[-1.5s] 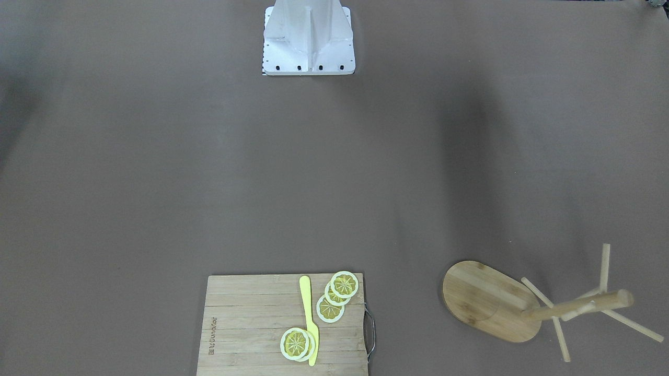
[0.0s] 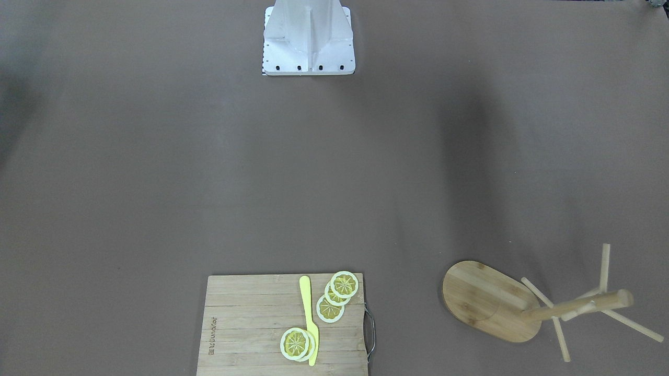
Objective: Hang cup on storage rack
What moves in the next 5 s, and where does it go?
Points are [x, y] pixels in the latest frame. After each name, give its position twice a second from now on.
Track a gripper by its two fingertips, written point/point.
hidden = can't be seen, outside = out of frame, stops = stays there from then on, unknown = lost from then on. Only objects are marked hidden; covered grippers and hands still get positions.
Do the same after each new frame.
blue mug: hidden hidden hidden [1, 174] [50, 184] [170, 181] [267, 174] [302, 177] [321, 175] stops
robot's right gripper: outside outside outside outside outside [160, 176]/[159, 175] [265, 157]/[263, 157] [293, 164]/[292, 163] [304, 164]/[303, 163] [313, 161]/[304, 156] [319, 165]/[288, 149]

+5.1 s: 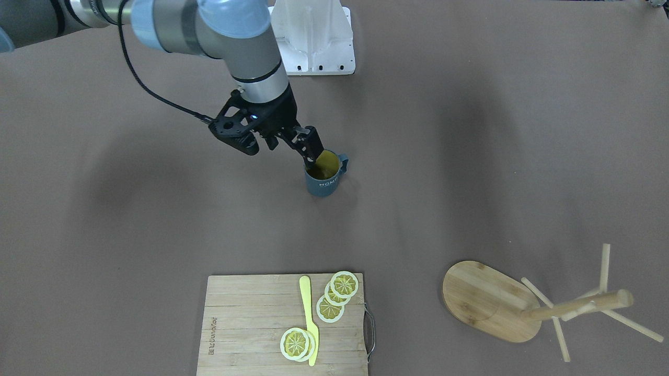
blue mug: [324, 173] [324, 173] [324, 173] [324, 173] [324, 173] [324, 173] [324, 173] [321, 168] [317, 160] [312, 152] [359, 172]
robot's left gripper: outside [660, 140]/[629, 126] [562, 155]/[528, 142] [464, 159]/[431, 142] [388, 158]/[357, 138] [368, 172]/[341, 151] [361, 172]/[336, 149] [350, 169]/[329, 149] [337, 160]/[331, 154] [325, 138]/[319, 131] [357, 150]/[351, 144]
robot's right gripper: [311, 165]/[277, 149] [219, 170]/[184, 155] [124, 181]/[87, 169] [59, 184]/[18, 175] [53, 189]/[12, 181] [55, 191]/[14, 182] [56, 190]/[15, 182] [56, 191]/[15, 183] [58, 198]/[17, 188] stops

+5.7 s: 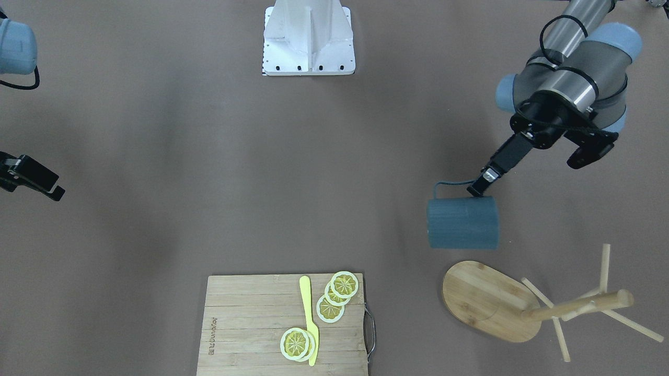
blue mug: [463, 220] [487, 249] [512, 278] [529, 298] [540, 308] [548, 314] [550, 311] [552, 308] [553, 305] stops
robot's left gripper: [469, 194]/[471, 192] [503, 225]/[510, 224] [513, 252]/[522, 251] [524, 267]/[534, 267] [532, 277]/[542, 278] [543, 285]/[553, 285] [545, 287]/[556, 288] [548, 281]/[558, 282] [549, 273]/[560, 274] stops

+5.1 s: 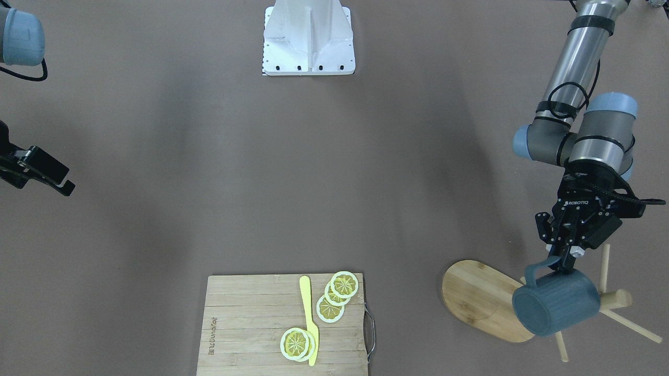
blue mug: [555, 300] [556, 313] stops
robot's left gripper: [551, 269]/[562, 271] [541, 266]/[557, 268] [558, 257]/[610, 265] [563, 245]/[621, 252] [579, 214]/[634, 218] outside outside outside outside outside outside
robot's right gripper: [70, 191]/[27, 184] [71, 191]/[28, 184] [72, 191]/[30, 184] [73, 191]/[30, 184] [71, 191]/[28, 184] [39, 191]/outside outside outside outside outside outside

